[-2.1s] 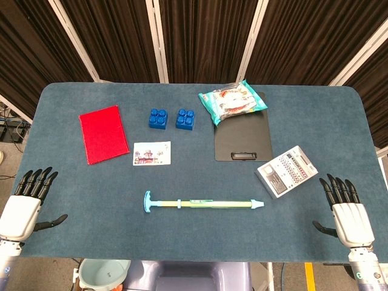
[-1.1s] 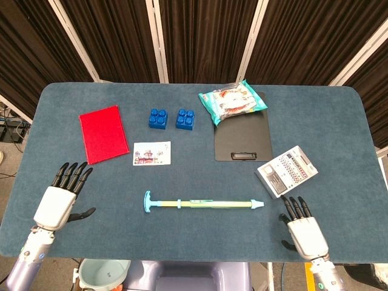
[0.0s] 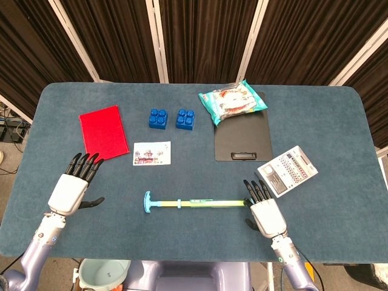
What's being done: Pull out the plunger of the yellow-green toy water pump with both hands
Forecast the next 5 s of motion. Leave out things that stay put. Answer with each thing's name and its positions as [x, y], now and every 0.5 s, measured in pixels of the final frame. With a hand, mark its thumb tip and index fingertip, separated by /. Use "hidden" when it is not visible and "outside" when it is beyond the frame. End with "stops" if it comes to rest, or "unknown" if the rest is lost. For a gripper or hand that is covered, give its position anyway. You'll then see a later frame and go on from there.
yellow-green toy water pump: [204, 204] [204, 204] [204, 203] [205, 202] [205, 202] [204, 201] [205, 199] [207, 198] [210, 198] [216, 192] [220, 189]
left robot hand: [104, 198]/[103, 159] [102, 195]/[99, 155] [102, 192]/[99, 153] [104, 192]/[103, 155] [120, 194]/[121, 168] [149, 194]/[149, 176] [156, 197]/[155, 182] [159, 199]/[157, 186] [158, 193]/[159, 185] [157, 192]/[158, 184] [153, 193]/[153, 185]
right robot hand: [246, 219]/[244, 201] [240, 214]/[239, 197] [237, 210]/[236, 193] [238, 209]/[238, 193] [238, 210]/[238, 194] [236, 210]/[236, 193] [236, 208]/[237, 192] [236, 207]/[237, 193] [238, 208]/[239, 193] [246, 199]/[248, 186] [256, 194]/[260, 181]

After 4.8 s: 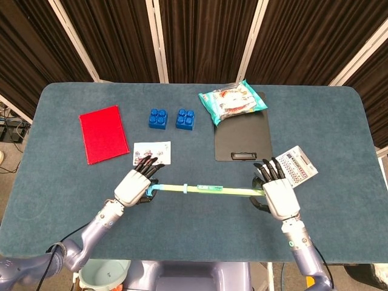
yellow-green toy water pump: [219, 190] [223, 186] [226, 181] [226, 174] [224, 169] [222, 165] [224, 164] [216, 174] [208, 184] [203, 194] [202, 200]
left robot hand: [155, 192]/[155, 184] [150, 195]/[150, 187] [146, 197]/[146, 189] [138, 196]/[138, 188] [129, 199]/[129, 190] [122, 198]/[124, 189] [124, 197]/[125, 187] [118, 195]/[121, 185] [115, 192]/[121, 180] [121, 192]/[127, 169] [113, 202]/[114, 162]
right robot hand: [250, 197]/[254, 184] [265, 189]/[269, 176] [276, 180]/[281, 166] [287, 166]/[291, 154] [293, 156]/[298, 144] [298, 150]/[303, 138] [300, 152]/[305, 139] [297, 170]/[302, 160] [294, 190]/[298, 169] [290, 208]/[290, 169] [296, 216]/[298, 174]

